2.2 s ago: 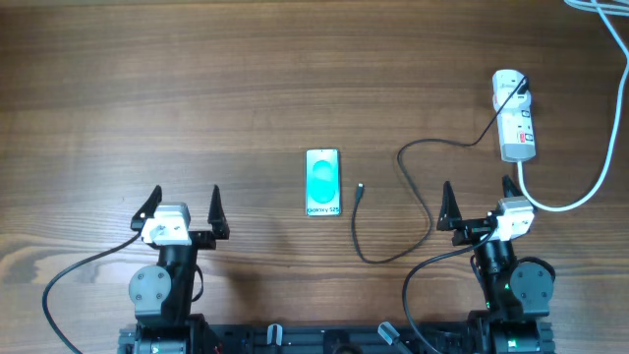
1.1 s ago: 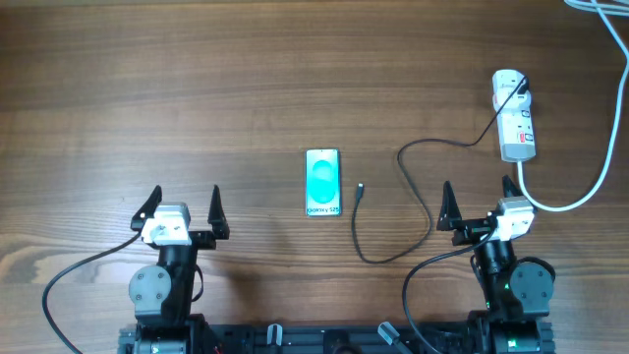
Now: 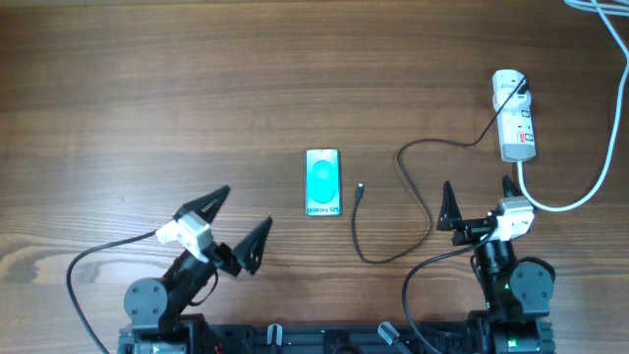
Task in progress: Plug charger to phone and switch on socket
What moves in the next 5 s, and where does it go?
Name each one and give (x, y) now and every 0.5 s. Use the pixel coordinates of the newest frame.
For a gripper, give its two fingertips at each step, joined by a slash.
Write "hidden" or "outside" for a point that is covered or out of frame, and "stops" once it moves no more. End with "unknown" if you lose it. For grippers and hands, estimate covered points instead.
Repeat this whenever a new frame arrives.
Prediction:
robot's left gripper: (229, 187)/(268, 218) (220, 179)/(258, 210) (194, 165)/(237, 152) (252, 189)/(290, 171) (267, 169)/(317, 157) (300, 170)/(347, 164) (310, 161)/(357, 156) (307, 172)/(352, 169) (300, 168)/(344, 164) (302, 167)/(346, 164) (301, 178)/(344, 175)

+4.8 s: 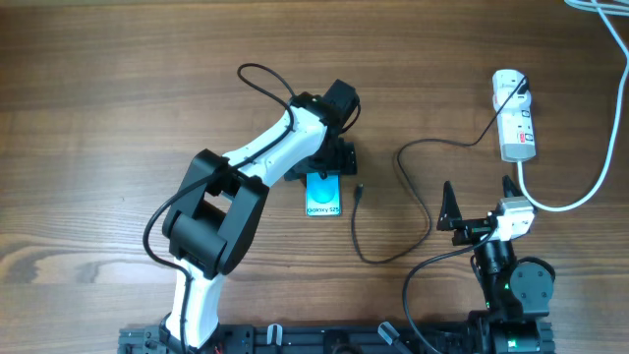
phone with turquoise screen: (323, 182) (323, 182) (323, 182) (324, 182) (324, 183) (324, 183) (324, 183) (324, 184) (339, 172) (345, 153) (329, 129)
robot's left gripper: (301, 176)/(345, 173) (301, 178)/(344, 175) (302, 179)/(346, 179) (302, 181)/(346, 180) (305, 183)/(344, 183) (308, 184)/(343, 183) (309, 184)/(342, 184) (306, 187)/(339, 187) (330, 181)/(362, 174) (347, 152)/(361, 129) (323, 135)/(329, 99)

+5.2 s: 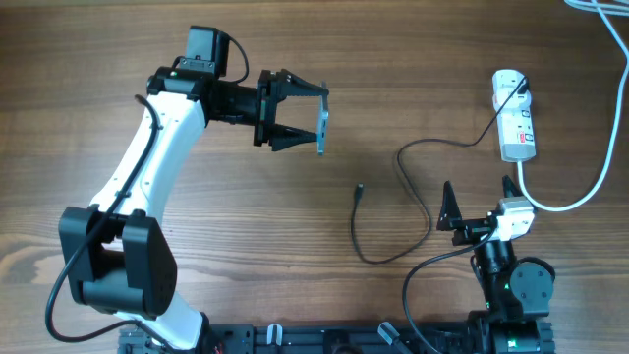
phone with turquoise screen: (322, 119) (312, 110) (312, 110) (312, 110) (312, 110) (312, 110) (312, 110) (312, 110) (312, 110) (312, 110) hidden
robot's left gripper: (320, 134)/(325, 96) (310, 125)/(313, 87) stops
robot's right gripper: (448, 183)/(502, 177) (448, 183)/(502, 177) (448, 183)/(502, 177) (448, 183)/(502, 177) (448, 183)/(502, 177) (441, 189)/(457, 177) (445, 176)/(479, 167) (401, 152)/(426, 150) (377, 180)/(419, 177) (336, 169)/(393, 154) (295, 151)/(356, 130)

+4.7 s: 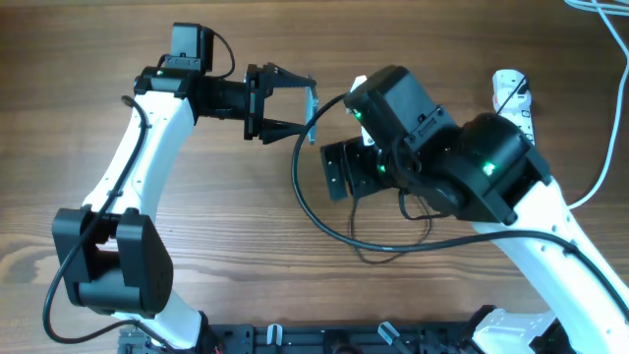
robot's right gripper: (325, 163)/(383, 146) (290, 134)/(353, 121) (294, 114)/(332, 113) (297, 113)/(325, 112) (302, 108)/(321, 108) (305, 108)/(317, 108) (308, 107)/(315, 107) (311, 106)/(313, 106) (317, 102)/(319, 102) (330, 101)/(332, 102) (331, 107)/(332, 109)

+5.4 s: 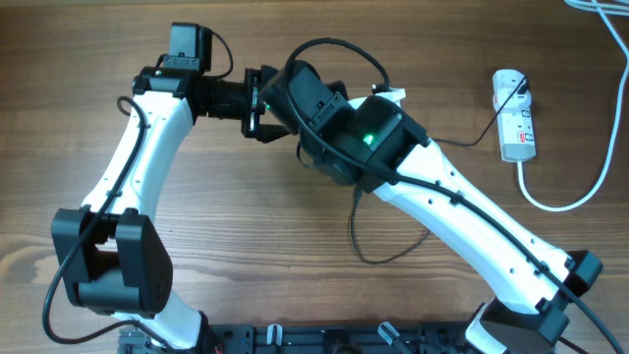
phone with turquoise screen: hidden hidden hidden hidden hidden hidden (304, 109) (283, 123) (269, 132) stops
robot's left gripper: (305, 127)/(309, 87) (307, 122)/(309, 92) (308, 114)/(309, 99) (308, 111)/(309, 100) (306, 105)/(306, 104) (306, 105)/(306, 104) (297, 105)/(298, 105) (282, 116)/(282, 116) (261, 127)/(261, 127) stops
robot's right gripper: (323, 108)/(324, 110) (318, 104)/(318, 106) (316, 105)/(316, 107) (315, 105)/(315, 107) (314, 99)/(315, 106) (323, 68)/(334, 121) (379, 56)/(422, 103) (385, 100)/(442, 112) (372, 151)/(404, 157) (361, 190)/(383, 195) (353, 194)/(373, 198)

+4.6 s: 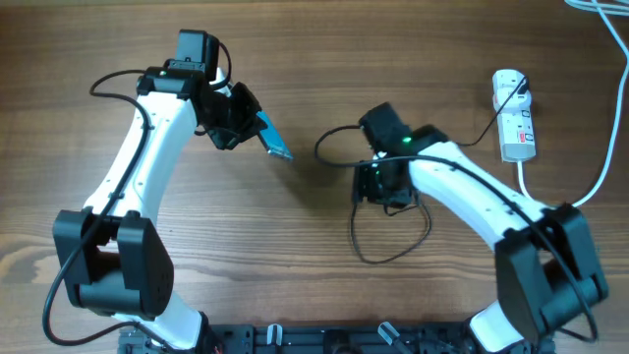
phone with turquoise screen: (272, 136) (270, 136) (262, 136) (254, 137) (253, 137) (253, 137) (253, 137) (253, 137) (262, 133) (312, 114) (361, 95)
robot's left gripper: (264, 128)/(264, 128) (262, 128)/(262, 128) (247, 128)/(247, 127) (245, 128)/(245, 127) (245, 128)/(245, 127) (245, 128)/(245, 127) (245, 128)/(245, 127) (245, 128)/(245, 127) (249, 122)/(250, 122) (306, 66)/(306, 66) (364, 91)/(364, 90)
robot's right gripper: (356, 195)/(379, 200) (353, 195)/(372, 199) (349, 204)/(367, 207) (354, 204)/(365, 206) (355, 205)/(365, 206) (354, 205)/(363, 206) (354, 204)/(360, 205) (355, 203)/(358, 204) (356, 203)/(357, 203) (351, 189)/(351, 189) (362, 189)/(362, 189)

